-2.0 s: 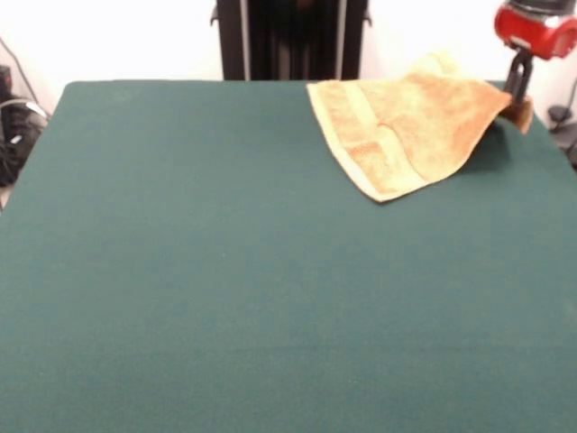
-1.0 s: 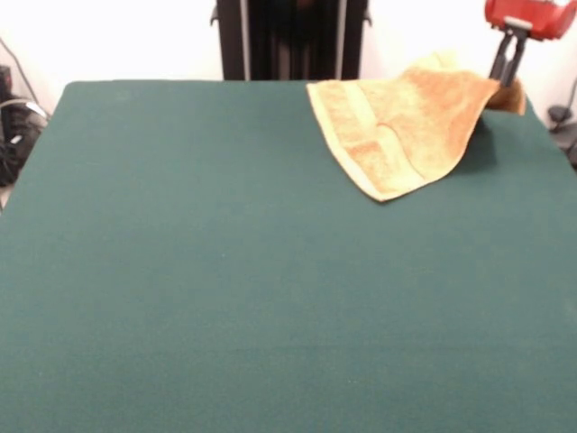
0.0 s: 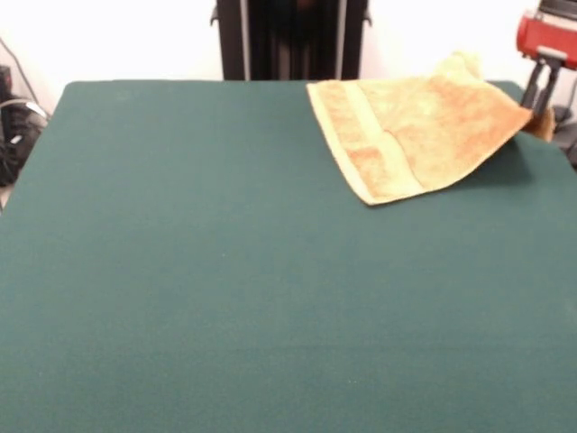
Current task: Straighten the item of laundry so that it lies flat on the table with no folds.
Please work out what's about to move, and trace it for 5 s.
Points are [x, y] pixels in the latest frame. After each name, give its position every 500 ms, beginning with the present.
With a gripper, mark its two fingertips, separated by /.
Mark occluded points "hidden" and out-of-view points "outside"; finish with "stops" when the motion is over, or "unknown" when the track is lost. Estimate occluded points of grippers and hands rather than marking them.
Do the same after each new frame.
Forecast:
orange towel: [415, 126] [427, 127] [429, 129] [431, 130] [432, 130] [432, 130] [432, 130] [435, 130] stops
gripper: [539, 114]/[539, 114] [557, 127]/[557, 127] [550, 138]/[550, 138] [542, 154]/[542, 154] [547, 168]/[547, 168] [549, 169]/[549, 169] [549, 168]/[549, 168] [555, 169]/[555, 169] [559, 170]/[559, 170] [570, 172]/[561, 168] outside/[564, 167]

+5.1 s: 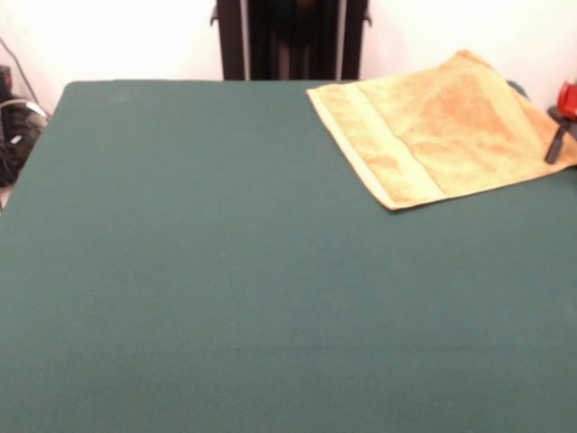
gripper: outside/[564, 167] outside/[571, 167] [503, 174]/[479, 161] [446, 176]/[421, 163] [446, 175]/[421, 164] [442, 174]/[418, 163] [421, 172]/[397, 161] [412, 159]/[388, 146] [397, 168]/[374, 155] [393, 178]/[370, 165] [394, 176]/[370, 165]

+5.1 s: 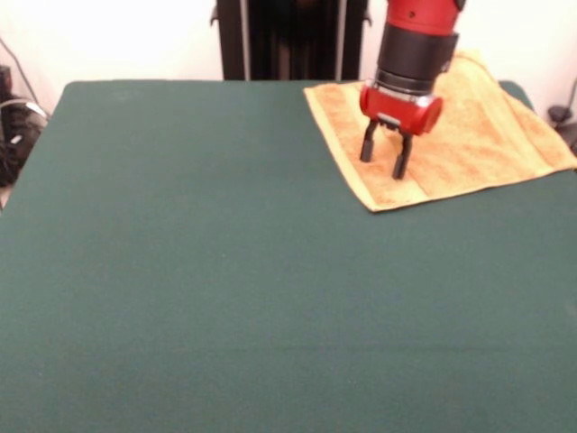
gripper: [394, 176]/[370, 164] [385, 170]/[363, 157] [389, 158]/[366, 144] [402, 150]/[377, 136] [406, 163]/[379, 149] [400, 185]/[373, 171] [385, 200]/[362, 185] [384, 204]/[360, 188] [378, 203]/[376, 202] stops

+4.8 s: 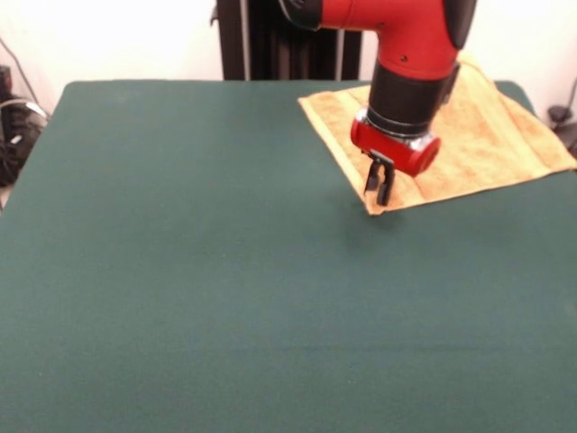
orange towel: [430, 137] [426, 139] [409, 153] [383, 165] [376, 168] [371, 170] stops
gripper: [376, 203]/[376, 203] [368, 204]/[368, 204] [316, 209]/[316, 209] [266, 211]/[266, 211] [259, 215]/[254, 213] [252, 232]/[228, 216] [258, 242]/[234, 227] [268, 241]/[242, 227] [270, 237]/[242, 224] [330, 240]/[300, 230] [397, 241]/[367, 231]

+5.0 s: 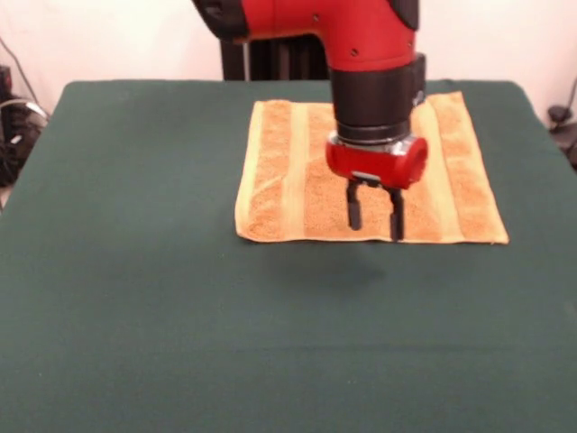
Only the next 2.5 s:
orange towel: [371, 171] [373, 171] [381, 171] [393, 169] [398, 169] [398, 169]
gripper: [397, 241]/[367, 231] [417, 244]/[387, 234] [440, 243]/[409, 233] [477, 239]/[445, 230] [515, 224]/[482, 215] [550, 214]/[515, 206]

